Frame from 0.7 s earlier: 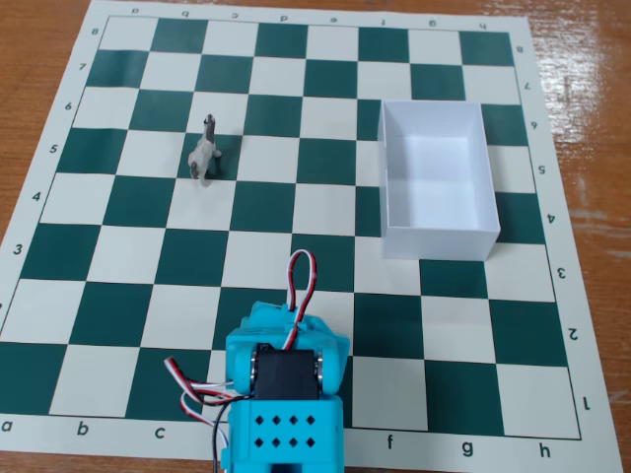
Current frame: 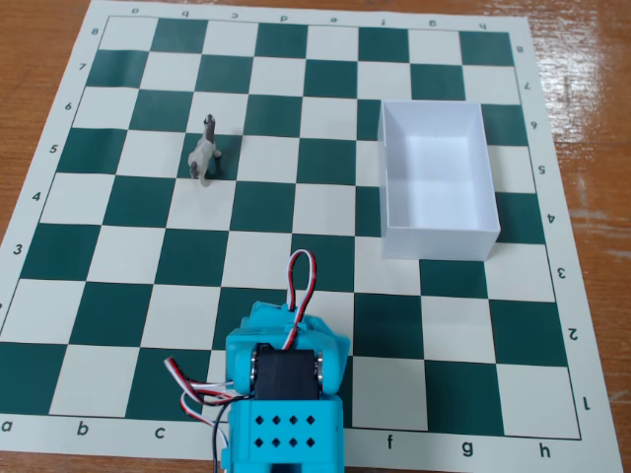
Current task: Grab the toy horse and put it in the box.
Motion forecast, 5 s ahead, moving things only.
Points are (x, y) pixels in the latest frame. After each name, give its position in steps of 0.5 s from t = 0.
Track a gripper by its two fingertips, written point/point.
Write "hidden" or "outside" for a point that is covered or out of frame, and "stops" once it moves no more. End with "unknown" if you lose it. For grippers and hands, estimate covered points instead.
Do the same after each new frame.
gray toy horse: (204, 151) (204, 151) (204, 151) (204, 151) hidden hidden (208, 154) (211, 157) (214, 159) hidden hidden
gripper: outside outside (299, 452)/(239, 447) (283, 390)/(221, 389) (267, 320)/(198, 322) (257, 287)/(182, 294) (254, 276)/(183, 283) (253, 273)/(185, 280) (254, 272)/(248, 273) (281, 254)/(276, 254) (354, 262)/(348, 261)

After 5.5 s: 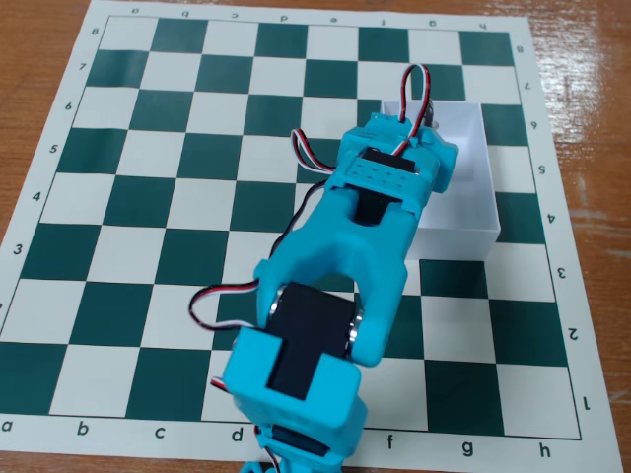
gray toy horse: (416, 143) (421, 164) (442, 219) stops
gripper: (408, 204)/(403, 202) (422, 194)/(414, 191) (428, 198)/(388, 183) (355, 257)/(307, 244) (306, 426)/(252, 420) outside outside stops

